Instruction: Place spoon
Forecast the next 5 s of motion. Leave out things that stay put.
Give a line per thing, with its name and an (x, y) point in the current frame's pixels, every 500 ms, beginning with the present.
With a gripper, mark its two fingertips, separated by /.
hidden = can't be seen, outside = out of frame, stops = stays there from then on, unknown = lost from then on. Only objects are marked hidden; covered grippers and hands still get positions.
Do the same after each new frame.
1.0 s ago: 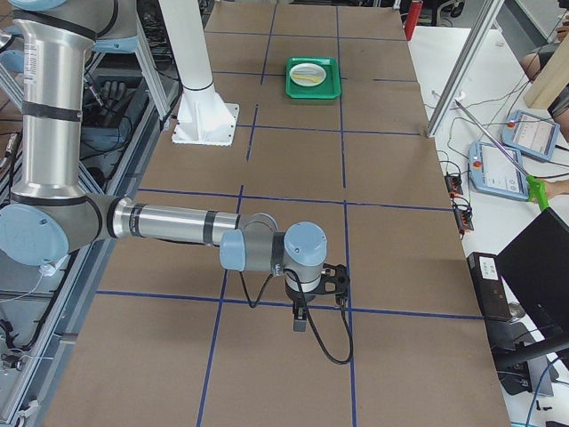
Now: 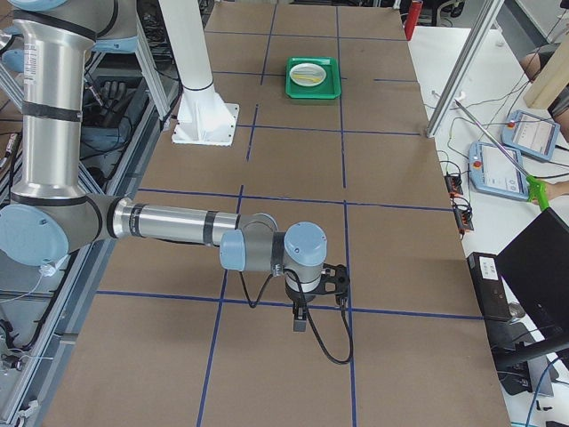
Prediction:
right gripper: outside (325, 22)/(325, 19) (319, 42)/(319, 39) (314, 62)/(314, 59) (309, 78)/(309, 75) stops

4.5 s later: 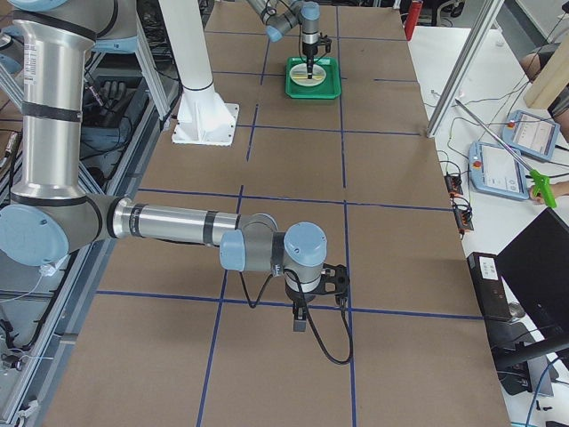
yellow plastic spoon: (308, 76) (309, 75) (311, 74) (311, 78) (312, 84) (312, 89) stops
right gripper: (309, 78)/(309, 77) (311, 77)/(311, 75) (312, 76)/(312, 74) (313, 80)/(313, 78) (314, 86)/(314, 84) (316, 83)/(316, 81) (324, 59)/(324, 56) (331, 36)/(331, 32) outside outside outside

